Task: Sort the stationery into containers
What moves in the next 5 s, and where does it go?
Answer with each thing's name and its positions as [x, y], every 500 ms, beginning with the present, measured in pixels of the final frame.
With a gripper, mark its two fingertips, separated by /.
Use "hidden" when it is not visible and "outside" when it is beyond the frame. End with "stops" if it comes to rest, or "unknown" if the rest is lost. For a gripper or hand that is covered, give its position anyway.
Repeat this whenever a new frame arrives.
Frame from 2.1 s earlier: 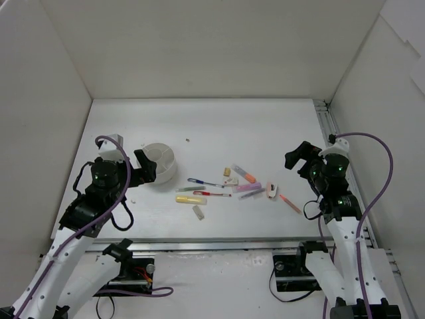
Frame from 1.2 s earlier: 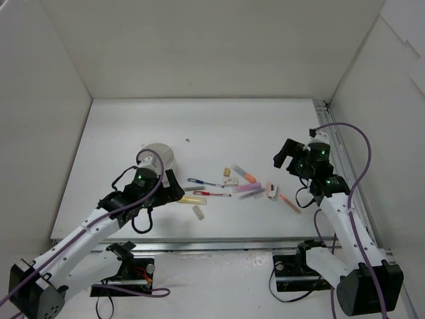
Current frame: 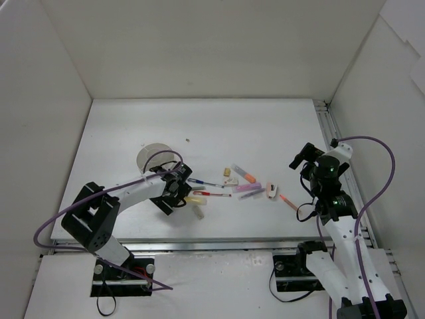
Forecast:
yellow highlighter: [191, 200] [187, 207] hidden hidden hidden hidden hidden hidden hidden hidden [152, 157]
off-white eraser: [198, 212] [194, 230] [193, 233] stops
robot's left gripper: [173, 210]/[185, 196] [181, 203]/[183, 201] [185, 196]/[187, 194] [182, 155]/[185, 154] [141, 132]/[144, 131] [144, 129]/[148, 128] [149, 131]/[152, 131] [145, 120]/[148, 119] [146, 141]/[149, 140] [140, 146]/[153, 142] [150, 153]/[173, 154]
robot's right gripper: [297, 157]/[318, 169] [298, 158]/[319, 170] [298, 158]/[319, 170] [297, 158]/[318, 169] [296, 159]/[318, 170] [295, 158]/[317, 169] [294, 159]/[316, 169] [294, 159]/[315, 170] [292, 158]/[314, 168] [290, 158]/[312, 167] [256, 174]/[278, 173]

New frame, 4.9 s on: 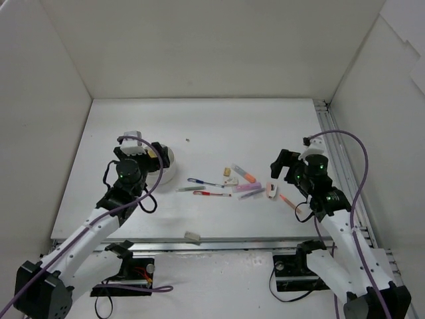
orange highlighter with clear cap: [244, 173] [244, 173] [244, 173] [244, 173] [244, 173] [244, 173] [244, 174] [245, 175] hidden [252, 154] [254, 152]
robot's left gripper: [142, 150]/[166, 147] [160, 166]/[181, 171] [213, 162]/[226, 180] [237, 162]/[240, 182] [249, 163]/[249, 181] [249, 164]/[248, 180] [249, 168]/[248, 181] [247, 175]/[247, 179] [249, 170]/[249, 170] [250, 146]/[255, 163] [249, 152]/[260, 164]
robot's right gripper: [271, 166]/[293, 169] [244, 184]/[266, 181] [276, 165]/[298, 175] [282, 173]/[304, 183] stops

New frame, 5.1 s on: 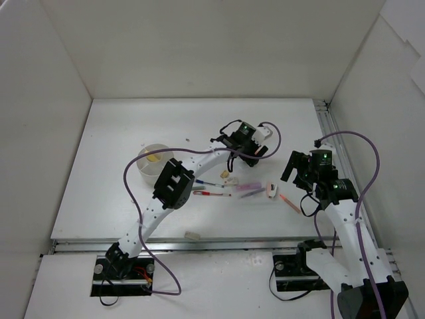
orange highlighter with clear cap: [254, 152] [242, 146] [229, 139] [231, 159] [227, 161] [213, 158] [154, 140] [151, 144] hidden [153, 157] [153, 157]
robot's left gripper: [249, 153]/[258, 163] [245, 156]/[247, 158] [234, 139]/[236, 141] [233, 161]/[234, 163] [232, 162]/[233, 164] [216, 158]/[218, 161] [155, 141]/[158, 141] [152, 146]/[155, 146] [143, 144]/[166, 145] [218, 150]/[231, 167] [246, 169]/[253, 188]
robot's right gripper: [284, 175]/[306, 184] [284, 175]/[306, 184] [269, 169]/[288, 176] [243, 156]/[261, 161] [235, 153]/[254, 156] [237, 153]/[258, 156] [254, 147]/[275, 153] [256, 150]/[277, 156] [259, 157]/[281, 163] [275, 175]/[298, 183] [284, 181]/[307, 190]

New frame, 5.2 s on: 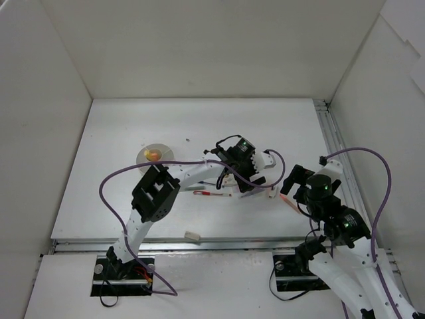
thick purple highlighter: [247, 187] [247, 187] [247, 187] [246, 187] [245, 185] [244, 183] hidden hidden [151, 126] hidden hidden
robot's left gripper: [245, 171]/[252, 190] [246, 174]/[251, 191] [248, 178]/[253, 192] [255, 179]/[257, 187] [250, 185]/[251, 187] [249, 178]/[250, 181] [203, 128]/[206, 130] [164, 130]/[167, 130] [151, 126]/[154, 126] [152, 135]/[155, 135] [148, 144]/[154, 144]

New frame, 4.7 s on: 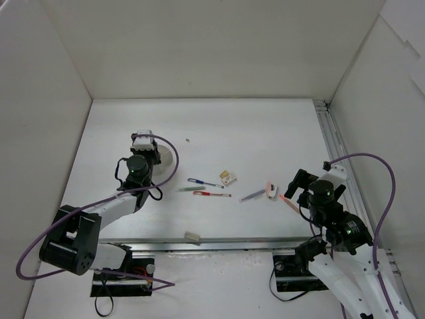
thin purple pen: [252, 195] [252, 195] [252, 195] [252, 195] [252, 195] [252, 195] [252, 195] hidden hidden hidden [248, 179]
robot's left gripper: [151, 142]/[154, 142] [145, 144]/[157, 143] [148, 138]/[172, 141] [176, 171]/[197, 177] [174, 190]/[195, 193] [170, 187]/[191, 189] [167, 186]/[189, 188] [166, 188]/[188, 190] [165, 187]/[187, 189] [167, 187]/[189, 191] [164, 185]/[186, 188]
robot's right gripper: [289, 184]/[313, 194] [290, 184]/[313, 194] [285, 185]/[308, 192] [254, 189]/[277, 189] [243, 189]/[265, 187] [235, 191]/[257, 196] [231, 188]/[251, 197] [225, 189]/[246, 195] [222, 185]/[243, 182] [243, 192]/[258, 177] [249, 186]/[254, 179]

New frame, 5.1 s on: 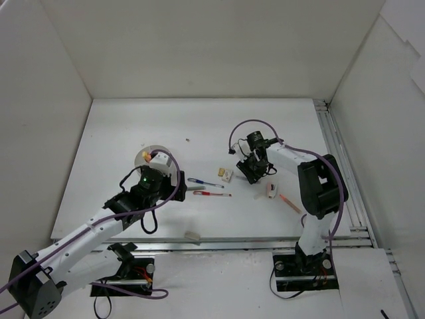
thin purple pen: [248, 179] [245, 178] [219, 164] [209, 172] [205, 167] [148, 160] hidden hidden [128, 134] [130, 134] hidden
robot's left gripper: [163, 183]/[186, 187] [162, 180]/[185, 184] [176, 162]/[197, 164] [193, 159]/[209, 161] [205, 161]/[206, 161] [147, 152]/[148, 152] [114, 148]/[115, 147] [127, 142]/[128, 142] [134, 143]/[135, 142] [139, 147]/[142, 146] [115, 145]/[138, 139]
robot's right gripper: [250, 183]/[252, 181] [248, 183]/[249, 183] [224, 171]/[224, 170] [209, 178]/[209, 177] [209, 176]/[213, 173] [214, 178]/[233, 164] [223, 175]/[244, 163] [226, 175]/[247, 164] [226, 176]/[247, 165] [228, 178]/[249, 167] [220, 191]/[238, 177]

